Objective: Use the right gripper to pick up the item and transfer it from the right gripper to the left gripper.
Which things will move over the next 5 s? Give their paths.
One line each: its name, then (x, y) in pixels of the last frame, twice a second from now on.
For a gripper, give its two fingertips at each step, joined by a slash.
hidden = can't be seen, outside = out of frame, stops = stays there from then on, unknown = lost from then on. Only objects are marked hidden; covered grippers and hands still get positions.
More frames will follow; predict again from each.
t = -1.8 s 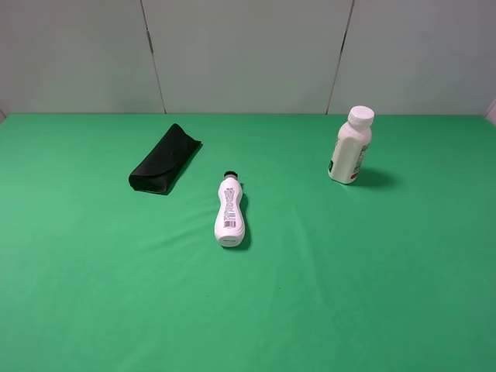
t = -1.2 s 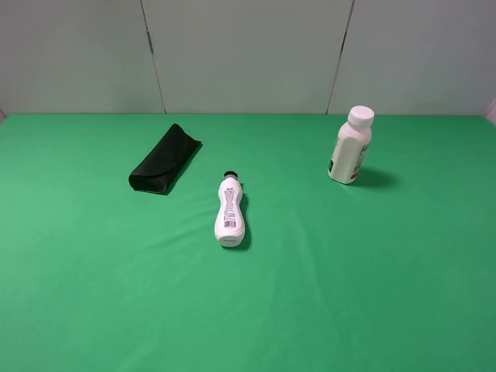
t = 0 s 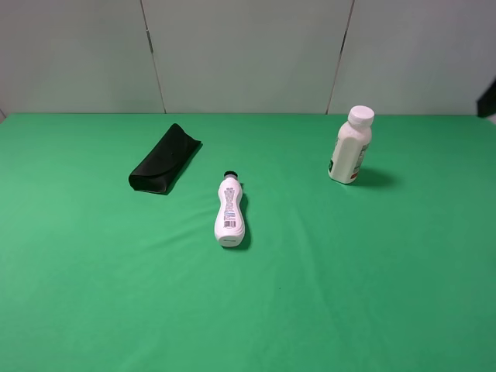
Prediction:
white milk bottle with white cap: (350, 146) (350, 146) (350, 146) (350, 146) (350, 146) (350, 146) (350, 146) (350, 146) (350, 146) (352, 146) (358, 118)
right gripper: (480, 115)/(494, 112) (423, 100)/(494, 97) (411, 108)/(483, 102) (394, 100)/(462, 98) (361, 99)/(423, 97) (342, 116)/(397, 114) (332, 133)/(385, 131) (328, 143)/(380, 141) (334, 146)/(373, 145) (337, 147)/(372, 146) (341, 116)/(377, 118)

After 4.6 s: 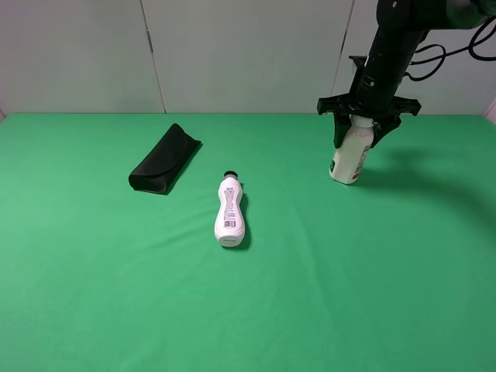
white milk bottle with white cap: (353, 146) (360, 106) (353, 83) (318, 88) (293, 83) (287, 75) (288, 74) (288, 73) (288, 73) (288, 75) (289, 79)
right gripper: (337, 147)/(372, 146) (342, 104)/(379, 107) (334, 77)/(372, 83) (302, 77)/(340, 88) (281, 68)/(317, 81) (276, 60)/(312, 73) (277, 59)/(312, 72) (277, 59)/(312, 72) (277, 58)/(312, 71) (277, 60)/(313, 73) (278, 66)/(313, 77)
left gripper: outside outside outside outside outside outside outside outside outside (91, 116)/(86, 8) (123, 123)/(120, 31)

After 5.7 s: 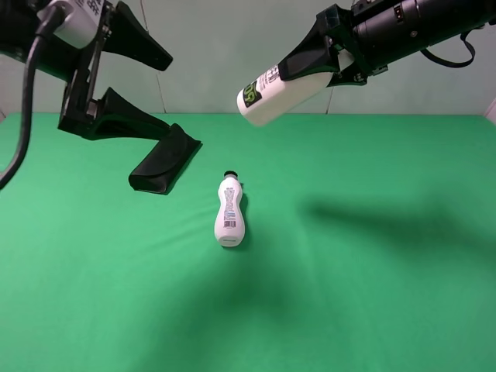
left gripper: (168, 133)/(169, 64) (209, 118)/(201, 60) (237, 110)/(225, 53) (258, 108)/(243, 47) (278, 113)/(263, 53) (289, 116)/(274, 61) (296, 109)/(277, 56) (301, 114)/(282, 62) (308, 116)/(286, 68) (310, 106)/(289, 72) (309, 106)/(288, 74)

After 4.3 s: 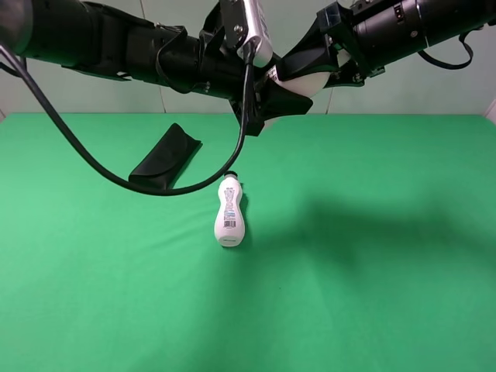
white milk bottle with white cap: (295, 88) (294, 89) (289, 90) (284, 90) (280, 91) stops
right gripper: (277, 74)/(313, 84) (277, 73)/(313, 84) (277, 66)/(315, 80) (277, 59)/(318, 76) (285, 53)/(328, 72) (318, 48)/(363, 65) (377, 36)/(433, 47) (449, 26)/(494, 36) outside outside outside
left gripper: (310, 106)/(288, 71) (311, 105)/(289, 73) (306, 107)/(285, 76) (302, 109)/(282, 79) stops

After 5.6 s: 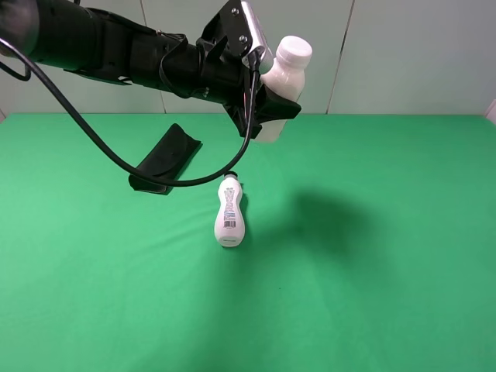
white milk bottle with white cap: (280, 90) (267, 85) (256, 82) (247, 80) (228, 82) (178, 95) (139, 115) (106, 138) (97, 164) (96, 177) (104, 185)
left gripper: (299, 111)/(279, 81) (289, 103)/(263, 81) (279, 97)/(249, 80) (270, 95)/(239, 80) (251, 95)/(218, 83) (203, 102)/(167, 97) (163, 118)/(126, 119) (130, 140)/(92, 144) (120, 164)/(82, 169) (120, 175)/(82, 180) (124, 177)/(86, 185)

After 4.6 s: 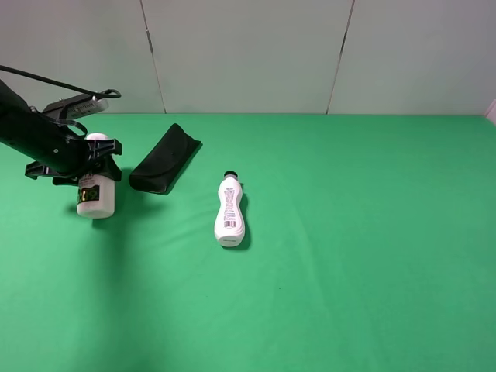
white milk bottle with white cap: (96, 177) (105, 187) (108, 189) stops
left gripper: (120, 176)/(82, 181) (124, 177)/(87, 185) (121, 154)/(80, 165) (110, 124)/(64, 135) (64, 140)/(34, 154) (16, 164)/(6, 181) (10, 194)/(0, 212) outside outside outside outside

